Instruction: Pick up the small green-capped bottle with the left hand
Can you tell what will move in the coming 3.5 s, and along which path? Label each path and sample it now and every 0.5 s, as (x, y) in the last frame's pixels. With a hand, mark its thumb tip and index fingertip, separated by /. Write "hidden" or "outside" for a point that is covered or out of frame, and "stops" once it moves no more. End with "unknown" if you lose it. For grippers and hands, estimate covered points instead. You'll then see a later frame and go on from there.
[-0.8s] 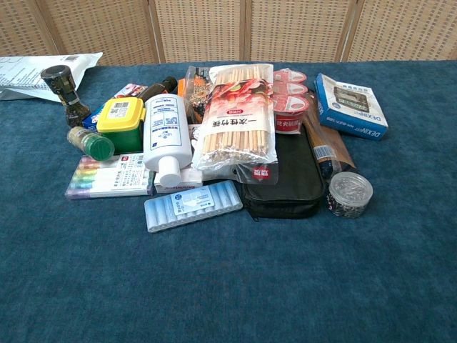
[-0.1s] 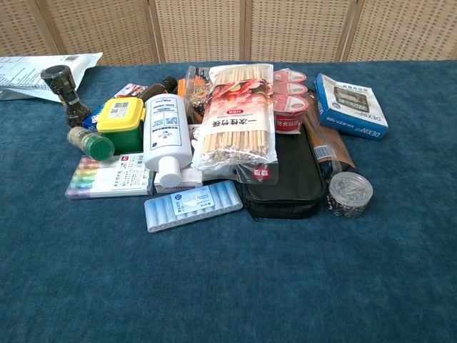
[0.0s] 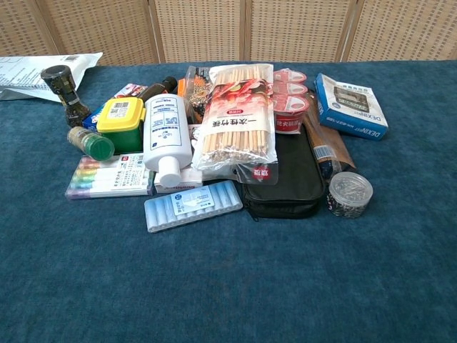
small green-capped bottle: (90, 143) (90, 143) (90, 143) (85, 145) (60, 163) (45, 169) (29, 157) (4, 100)
left robot hand: outside (0, 137)/(27, 86) (48, 162)/(78, 107) (65, 176)/(98, 114) (65, 181)/(97, 118) (59, 184)/(82, 131) (48, 174)/(60, 131) (21, 125)/(30, 79)

